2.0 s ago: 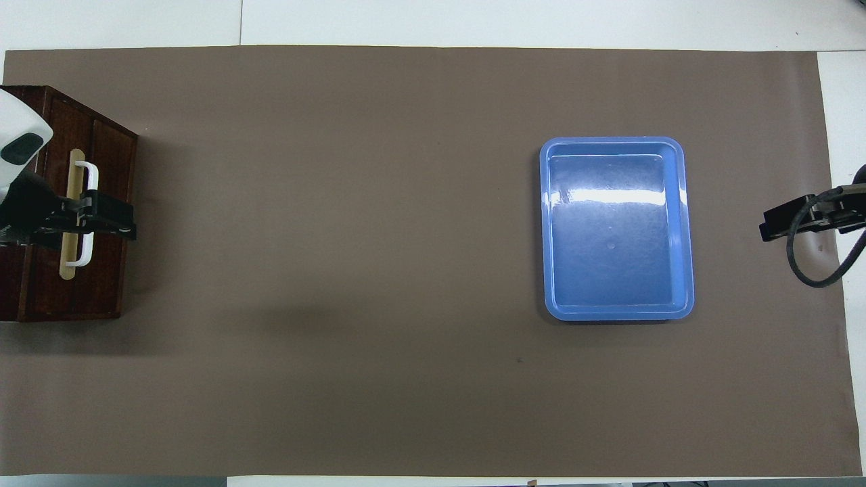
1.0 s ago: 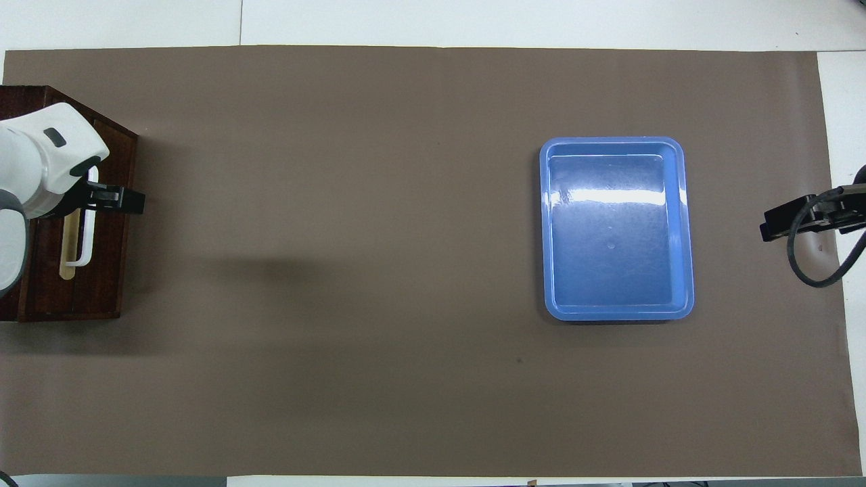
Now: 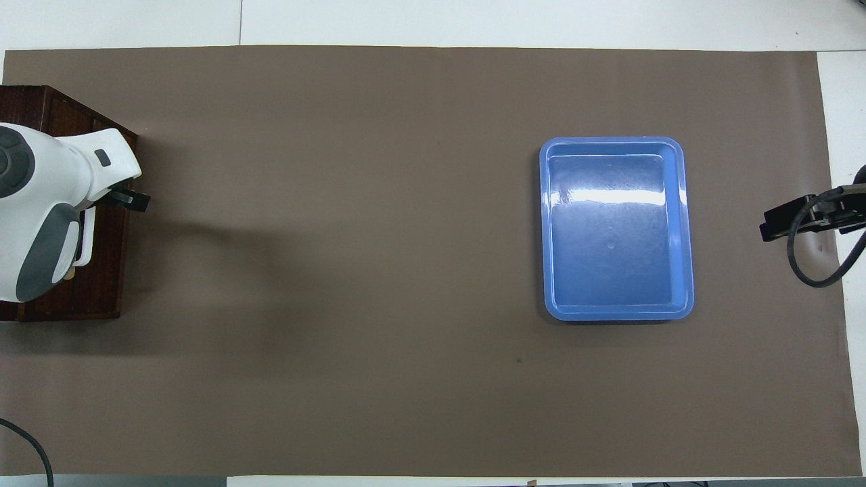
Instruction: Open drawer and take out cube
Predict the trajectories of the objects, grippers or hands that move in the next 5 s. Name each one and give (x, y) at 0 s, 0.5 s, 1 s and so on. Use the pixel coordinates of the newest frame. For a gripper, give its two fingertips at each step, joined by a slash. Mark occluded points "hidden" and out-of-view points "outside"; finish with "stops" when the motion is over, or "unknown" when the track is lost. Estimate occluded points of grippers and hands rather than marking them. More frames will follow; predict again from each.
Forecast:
wooden drawer with white handle: (54, 207) (68, 208) (104, 210) stops
robot's left gripper: (130, 195)/(68, 176) (179, 203)/(123, 186) (243, 199)/(187, 190) (239, 184)/(180, 183) (108, 153)/(45, 176) (118, 186)/(72, 225) (112, 197)/(68, 237) (102, 184)/(57, 226) (111, 193)/(64, 233) (131, 212)/(79, 242) (125, 224)/(94, 242)
robot's right gripper: (839, 224)/(767, 231) (839, 224)/(767, 231) (839, 224)/(767, 231) (839, 224)/(767, 232) (839, 224)/(767, 232) (839, 224)/(767, 232) (837, 227)/(765, 233) (715, 273)/(650, 245) (605, 289)/(557, 240) (581, 289)/(537, 238) (580, 288)/(537, 237)

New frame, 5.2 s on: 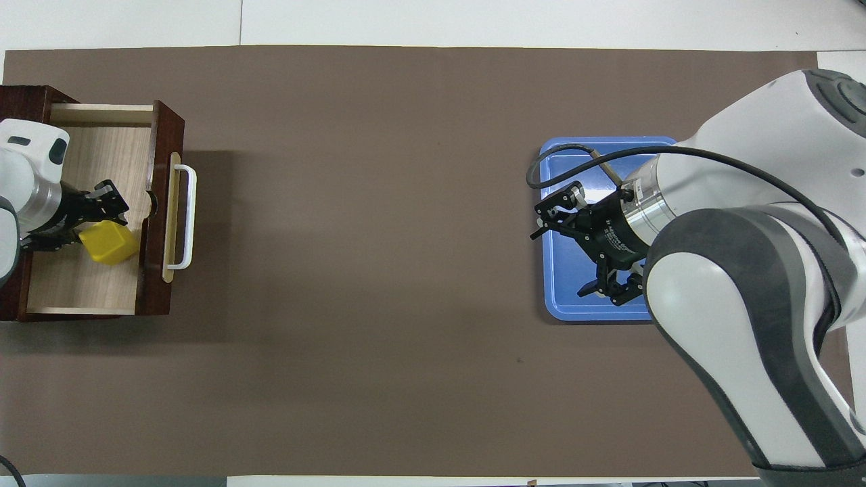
yellow cube: (108, 242) (130, 196) (371, 185) (400, 214) (411, 220) (418, 226) (416, 226) (415, 225) (442, 206) (519, 197) (615, 214)
robot's left gripper: (112, 208)/(81, 226) (184, 150)/(164, 181) (354, 167)/(355, 203) (377, 204)/(385, 236) (390, 207)/(399, 240) (396, 213)/(405, 246) (396, 213)/(404, 246) (394, 212)/(402, 244) (391, 206)/(402, 246) (292, 180)/(305, 237) (197, 167)/(203, 222)
robot's right gripper: (580, 288)/(537, 236) (572, 288)/(531, 235) (482, 270)/(460, 211) (458, 250)/(445, 191) (432, 261)/(417, 207) (431, 251)/(418, 196) (430, 252)/(416, 199) (420, 243)/(412, 211) (425, 233)/(417, 200) (535, 195)/(529, 161) (610, 232)/(603, 202)

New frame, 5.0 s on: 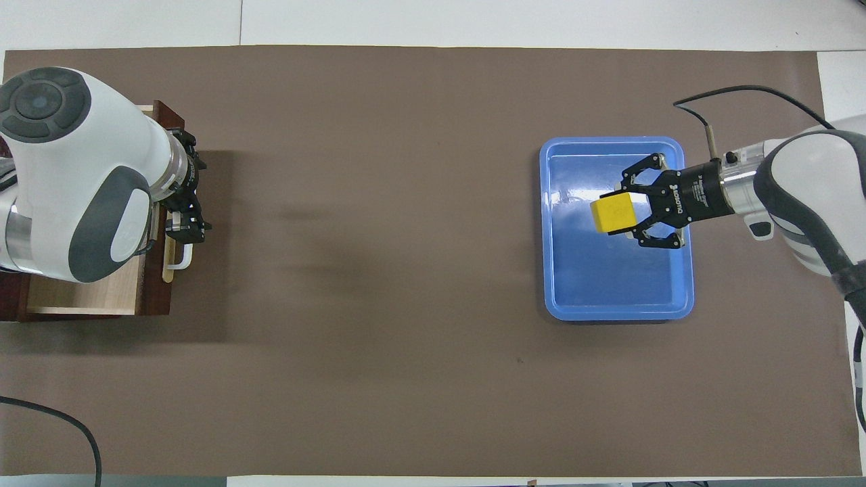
wooden drawer with white handle: (106, 210) (97, 207) (63, 206) (55, 207) stops
yellow cube: (614, 212) (630, 238) (604, 249) (588, 263) (583, 273) (583, 276) (583, 271) (582, 261) stops
robot's left gripper: (199, 166)/(205, 222) (152, 159)/(152, 214) (88, 156)/(86, 212) (62, 157)/(59, 213) (60, 158)/(56, 214) (65, 156)/(56, 212) (149, 169)/(111, 220) (175, 213)/(110, 242) (166, 227)/(98, 250) (162, 234)/(93, 247) (160, 234)/(90, 245)
robot's right gripper: (607, 229)/(600, 199) (622, 252)/(616, 223) (598, 263)/(591, 235) (581, 277)/(574, 250) (579, 286)/(572, 260) (578, 289)/(572, 262) (587, 292)/(579, 246) (598, 262)/(591, 211) (689, 240)/(664, 183) (794, 231)/(732, 210) (838, 213)/(766, 219)

